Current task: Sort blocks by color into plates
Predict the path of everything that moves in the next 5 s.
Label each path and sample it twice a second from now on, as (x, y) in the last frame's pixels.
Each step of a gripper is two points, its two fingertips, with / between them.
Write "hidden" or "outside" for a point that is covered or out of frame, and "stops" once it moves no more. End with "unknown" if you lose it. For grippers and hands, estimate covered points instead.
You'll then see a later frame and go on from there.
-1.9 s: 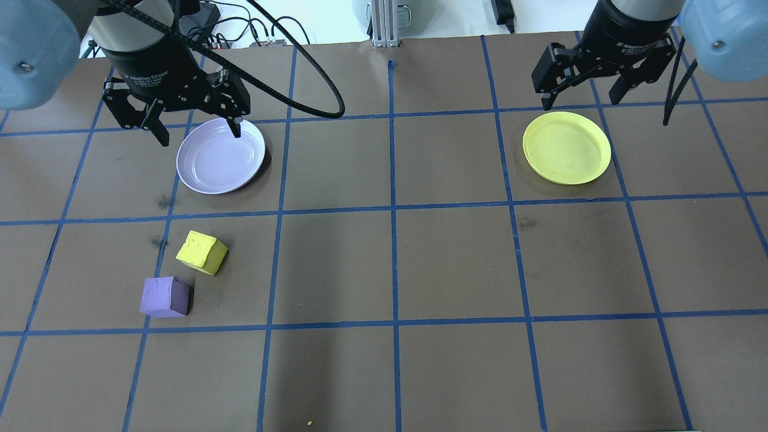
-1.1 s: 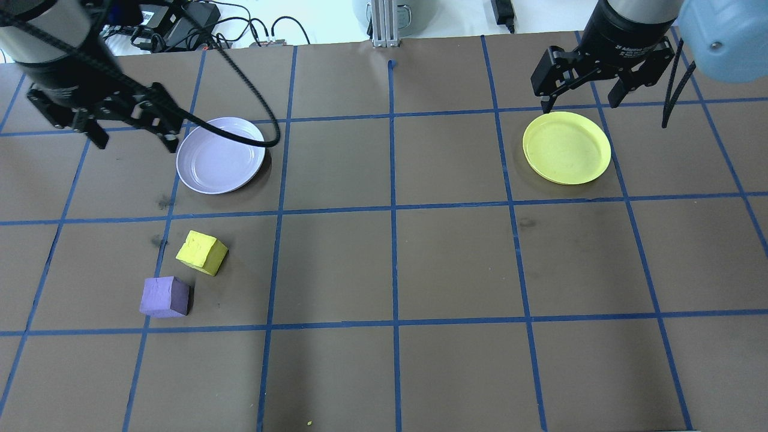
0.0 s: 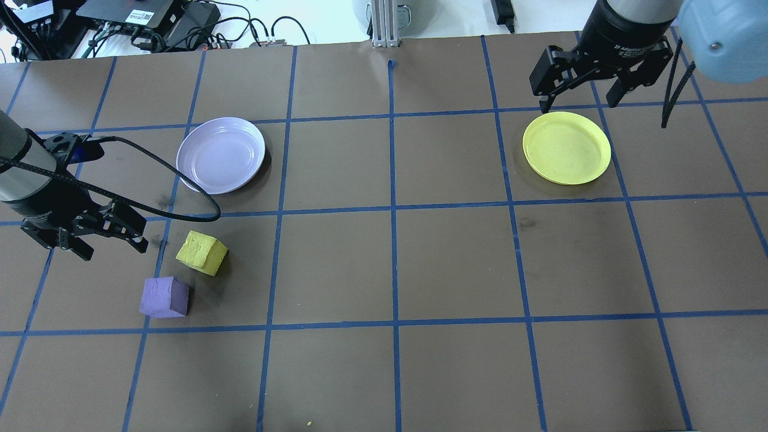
purple block: (164, 296) (164, 296) (164, 296) (164, 296) (165, 296) (169, 296) (147, 285) (124, 236) (142, 168) (191, 136) (222, 127)
robot's left gripper: (89, 254)/(141, 248) (120, 265)/(165, 258) (135, 284)/(178, 276) (140, 291)/(181, 284) (156, 295)/(176, 292) (167, 293)/(167, 293) (151, 291)/(151, 291) (113, 236)/(113, 236) (144, 147)/(144, 147) (207, 123)/(207, 123) (217, 122)/(226, 121)

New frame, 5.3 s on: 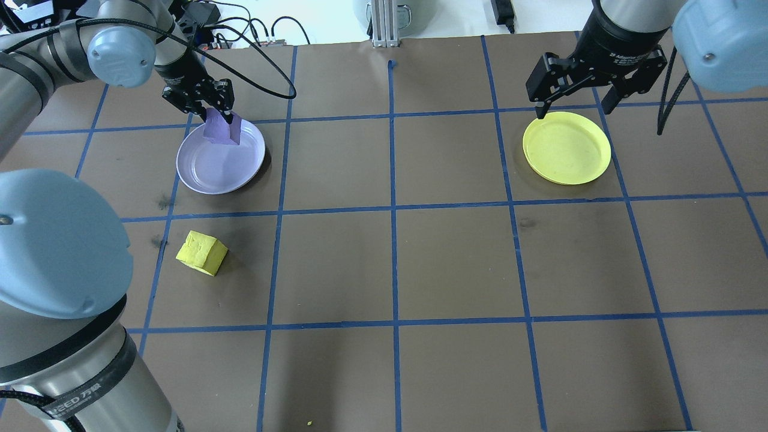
purple block: (222, 127) (221, 135) (216, 144) stops
yellow block: (202, 252) (202, 252) (202, 252) (202, 252) (202, 252) (202, 252) (202, 252) (202, 252) (201, 251) (202, 248) (228, 230)
robot's left gripper: (212, 122)/(228, 121) (192, 118)/(230, 115) (191, 121)/(229, 118) (175, 141)/(217, 140) (179, 223)/(220, 228) (173, 245)/(213, 250) (170, 248)/(209, 253) (177, 254)/(214, 259) (201, 262)/(201, 263) (200, 257)/(200, 257) (244, 225)/(244, 225)

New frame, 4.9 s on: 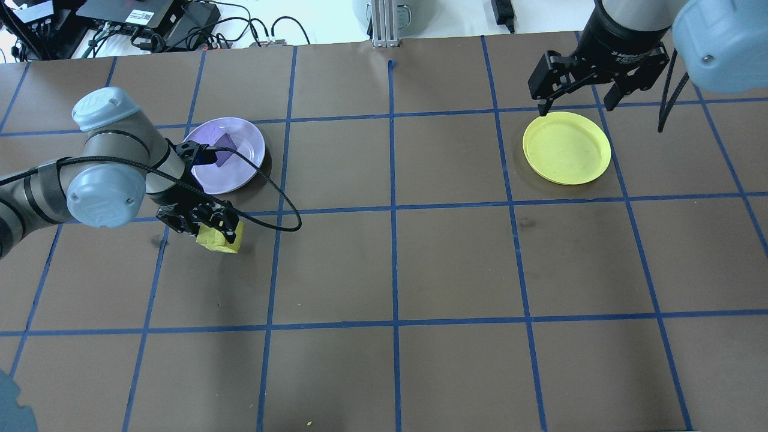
yellow block: (220, 233) (296, 213) (377, 233) (413, 238) (431, 240) stops
robot's left gripper: (238, 229)/(238, 229) (310, 221)/(310, 221) (384, 239)/(384, 239) (416, 250)/(416, 250) (434, 245)/(436, 244) (426, 252)/(452, 243) (413, 250)/(457, 240) (385, 197)/(431, 180) (251, 111)/(298, 98) (94, 106)/(151, 97) (157, 105)/(219, 94)
robot's right gripper: (544, 111)/(606, 106) (544, 118)/(605, 114) (544, 127)/(606, 123) (547, 131)/(607, 123) (553, 139)/(614, 129) (564, 142)/(625, 130) (564, 141)/(625, 129) (562, 139)/(622, 125) (536, 149)/(593, 138) (472, 182)/(528, 181) (426, 207)/(476, 209)

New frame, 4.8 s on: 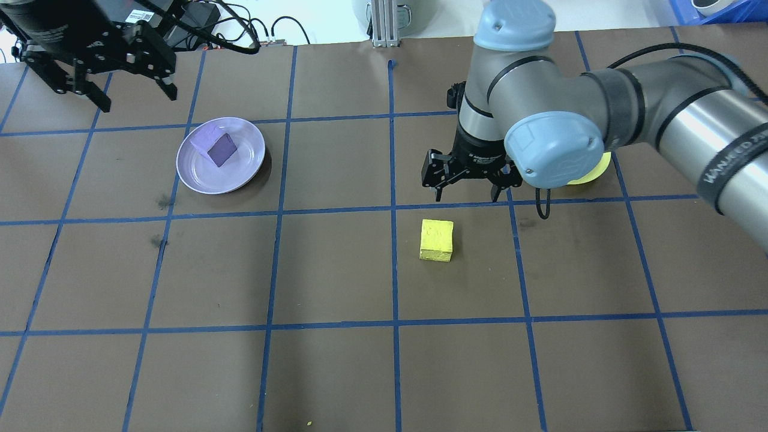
yellow block: (437, 240) (437, 240) (437, 240) (439, 241) (444, 222) (503, 163) (554, 132) (568, 133) stops
robot's left gripper: (112, 107)/(175, 96) (214, 106)/(273, 99) (213, 115)/(274, 112) (190, 117)/(257, 116) (167, 105)/(240, 106) (170, 108)/(243, 106) (156, 108)/(229, 105) (158, 117)/(230, 116) (165, 159)/(242, 159) (163, 248)/(249, 254) (169, 250)/(254, 258)
robot's right gripper: (438, 198)/(491, 198) (415, 224)/(463, 225) (414, 238)/(460, 238) (438, 247)/(438, 247) (442, 230)/(442, 230) (502, 162)/(502, 162) (568, 130)/(568, 130) (553, 137)/(581, 131) (546, 136)/(589, 126) (563, 118)/(612, 106) (581, 123)/(647, 120)

